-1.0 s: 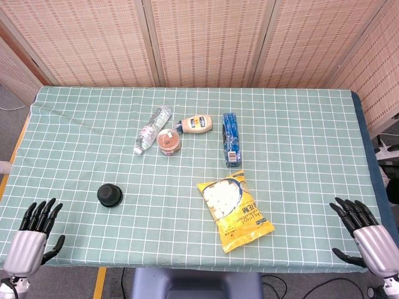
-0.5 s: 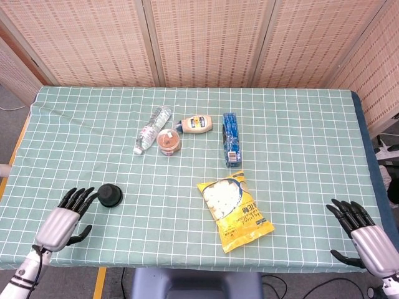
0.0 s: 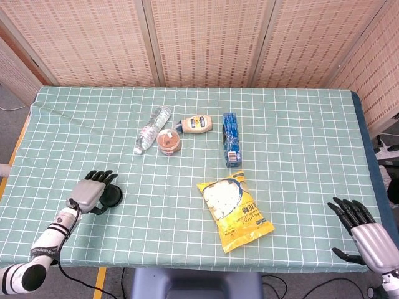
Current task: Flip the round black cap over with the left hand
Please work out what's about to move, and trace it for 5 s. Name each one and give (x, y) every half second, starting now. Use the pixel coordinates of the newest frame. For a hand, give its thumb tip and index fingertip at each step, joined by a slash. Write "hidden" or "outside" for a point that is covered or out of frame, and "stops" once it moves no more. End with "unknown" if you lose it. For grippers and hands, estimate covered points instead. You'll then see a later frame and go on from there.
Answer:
round black cap: (109, 195) (109, 195) (109, 195) (107, 195) (104, 197) (106, 193) (114, 173) (108, 161) (102, 185) (67, 176) (82, 181)
round black dice tray: (111, 196) (111, 196) (111, 196) (109, 196) (106, 197) (108, 195) (123, 172) (118, 160) (106, 185) (69, 177) (84, 181)
left robot hand: (107, 207)/(117, 175) (114, 208)/(125, 177) (111, 210)/(122, 181) (107, 209)/(117, 184) (104, 210)/(114, 186) (108, 204)/(115, 182) (118, 182)/(119, 159) (108, 168)/(111, 145) (104, 195)/(111, 172) (74, 186)/(79, 165) (87, 192)/(92, 168)

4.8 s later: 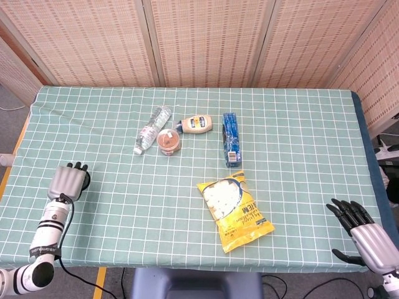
round black cap: (76, 179) (93, 184) (101, 191) (101, 191) (100, 191) (100, 191) (100, 191) (100, 190) (100, 189) (83, 177) (74, 181)
round black dice tray: (79, 179) (96, 185) (104, 191) stops
left robot hand: (83, 189)/(87, 166) (96, 197)/(101, 173) (103, 203)/(110, 179) (102, 203)/(110, 174) (102, 203)/(111, 173) (103, 203)/(113, 172) (97, 202)/(107, 173) (97, 200)/(105, 178) (97, 199)/(106, 176) (82, 188)/(87, 164) (72, 192)/(77, 164)

